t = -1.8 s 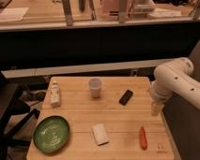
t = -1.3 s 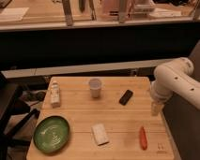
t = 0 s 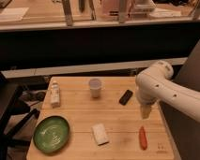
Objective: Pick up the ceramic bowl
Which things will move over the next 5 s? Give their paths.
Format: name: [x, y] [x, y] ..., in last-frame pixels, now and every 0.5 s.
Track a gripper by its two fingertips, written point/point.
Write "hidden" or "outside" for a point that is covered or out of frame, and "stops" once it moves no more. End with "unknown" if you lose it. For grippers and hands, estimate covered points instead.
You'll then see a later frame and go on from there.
robot's right gripper: [145, 118]/[137, 95] [136, 119]/[126, 97] [127, 120]/[115, 99] [121, 121]/[107, 101] [113, 121]/[97, 103] [109, 122]/[91, 106] [106, 123]/[87, 109] [103, 124]/[84, 112] [99, 125]/[80, 115] [95, 126]/[75, 118] [91, 127]/[70, 121]

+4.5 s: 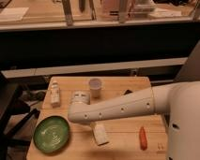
green ceramic bowl: [51, 135] [51, 135] [51, 136] [51, 139] [52, 141] [54, 140] [55, 134] [55, 122] [57, 120] [58, 120] [60, 120]
robot's right gripper: [95, 126]/[75, 118] [91, 127]/[70, 121] [87, 127]/[66, 123] [84, 127]/[63, 124] [81, 126]/[60, 125] [79, 126]/[61, 126] [73, 124]/[68, 124] [73, 121]/[71, 121] [74, 117]/[73, 117] [75, 116]/[73, 116] [76, 115]/[74, 115]

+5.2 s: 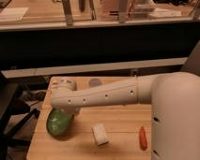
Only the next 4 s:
green ceramic bowl: [60, 120] [62, 120] [63, 120] [64, 120] [66, 119] [67, 119] [68, 118] [69, 117] [70, 116]
robot's right gripper: [76, 115]/[75, 115] [77, 114]/[76, 114] [78, 113]/[77, 114] [79, 113]/[78, 113] [80, 112]/[79, 112] [82, 111]/[80, 111] [83, 110]/[81, 111] [85, 109]/[83, 110] [86, 108]/[84, 108]

